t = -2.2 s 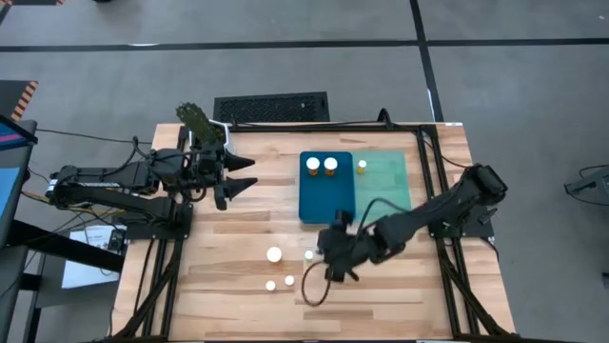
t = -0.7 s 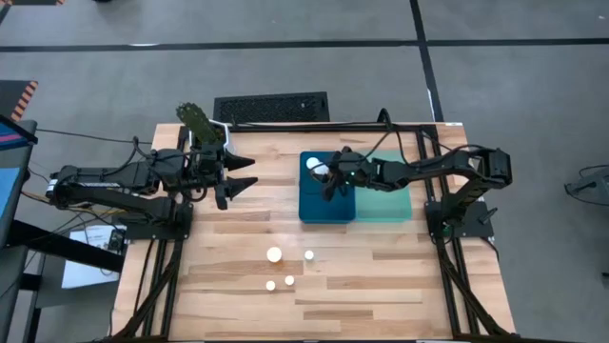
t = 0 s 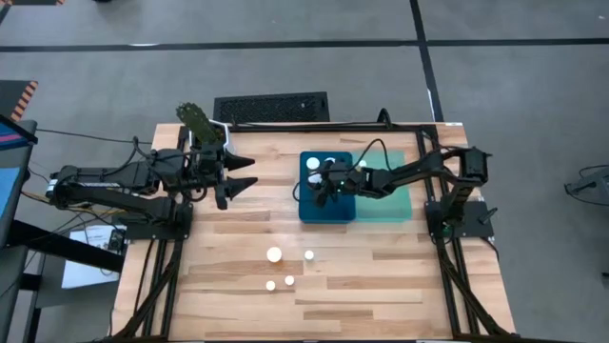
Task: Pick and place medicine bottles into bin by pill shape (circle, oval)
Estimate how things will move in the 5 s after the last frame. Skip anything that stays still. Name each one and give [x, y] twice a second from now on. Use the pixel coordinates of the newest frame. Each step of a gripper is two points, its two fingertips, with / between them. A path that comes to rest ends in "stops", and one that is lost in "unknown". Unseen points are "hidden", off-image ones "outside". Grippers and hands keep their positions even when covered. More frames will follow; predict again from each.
robot's right gripper: [307, 183]/[314, 174] [308, 186]/[315, 177] [309, 187]/[317, 177] [309, 188]/[317, 176] [310, 185]/[319, 170] [340, 210]/[348, 191] [320, 265]/[327, 245] [301, 261]/[308, 243] [302, 261]/[309, 244] [302, 260]/[308, 246] [305, 256]/[308, 249]

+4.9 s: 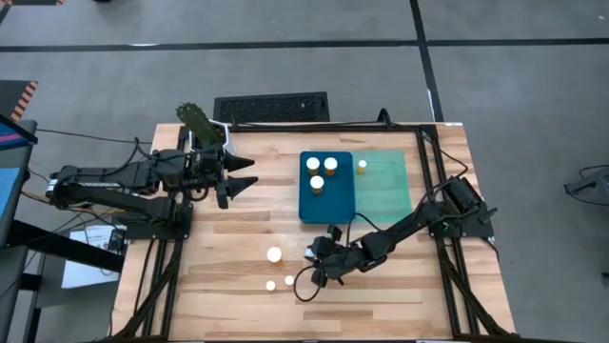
small green bottle with white cap: [309, 255] [311, 254] [342, 220] [388, 171] [397, 169] [387, 167] hidden hidden hidden hidden hidden
robot's right gripper: [304, 257]/[308, 248] [305, 257]/[307, 250] [334, 225]/[338, 217] [382, 168]/[388, 161] [392, 166]/[399, 163] [379, 162]/[385, 160] [377, 162]/[383, 160] [376, 161]/[383, 160] [375, 160]/[382, 158] [372, 163]/[380, 161] [370, 165]/[379, 162]

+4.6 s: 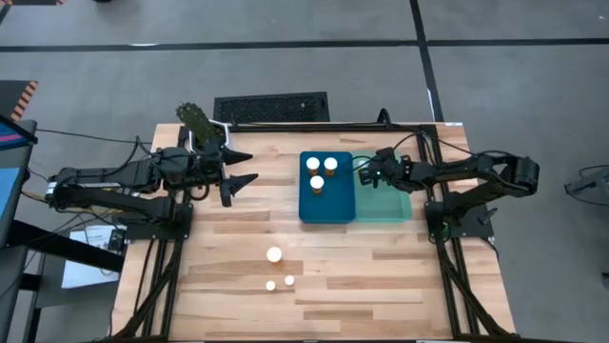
robot's right gripper: [371, 164]/[379, 161] [369, 165]/[380, 162] [368, 159]/[380, 155] [343, 175]/[351, 165] [312, 243]/[316, 228] [295, 282]/[297, 265] [283, 294]/[284, 277] [287, 290]/[289, 274] [287, 288]/[289, 272] stops

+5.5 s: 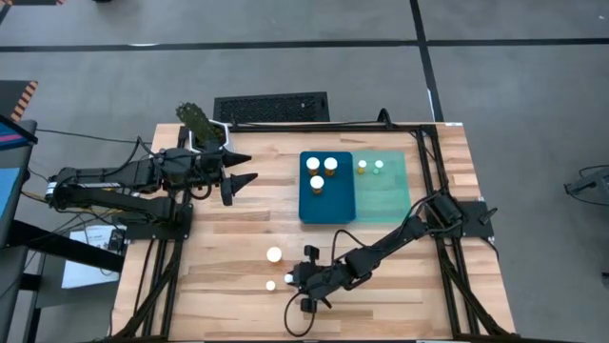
small pink bottle with white cap: [289, 280] [300, 262] [315, 240] [337, 215] [360, 191] [371, 177] stops
robot's right gripper: [288, 284]/[289, 276] [287, 280]/[288, 272] [316, 235]/[318, 227] [357, 191]/[361, 186] [368, 178]/[373, 175] [366, 177]/[371, 173] [365, 180]/[369, 176] stops

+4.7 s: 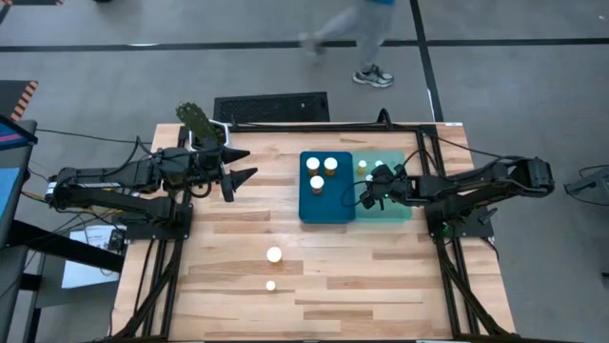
robot's left gripper: [250, 153]/[257, 168] [250, 153]/[257, 168] [250, 153]/[257, 168] [250, 153]/[257, 168] [251, 155]/[257, 170] [253, 159]/[257, 175] [253, 160]/[257, 176] [253, 161]/[257, 176] [254, 167]/[257, 183] stops
robot's right gripper: [365, 182]/[372, 177] [363, 183]/[373, 176] [360, 183]/[371, 174] [357, 177]/[367, 167] [342, 178]/[350, 165] [318, 220]/[324, 205] [280, 260]/[285, 242] [259, 292]/[262, 273] [259, 300]/[262, 282] [265, 300]/[269, 281] [263, 288]/[267, 270]

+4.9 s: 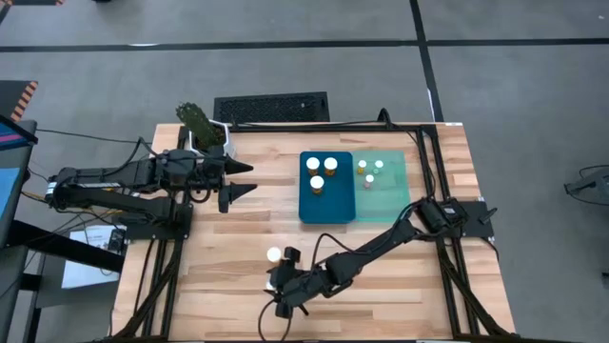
robot's right gripper: [264, 290]/[268, 272] [264, 290]/[268, 273] [265, 291]/[269, 274] [277, 298]/[276, 280] [273, 291]/[270, 274] [275, 295]/[271, 278] [274, 298]/[271, 281] [277, 297]/[274, 281] [278, 297]/[275, 284] [267, 294]/[266, 290] [276, 300]/[272, 284]

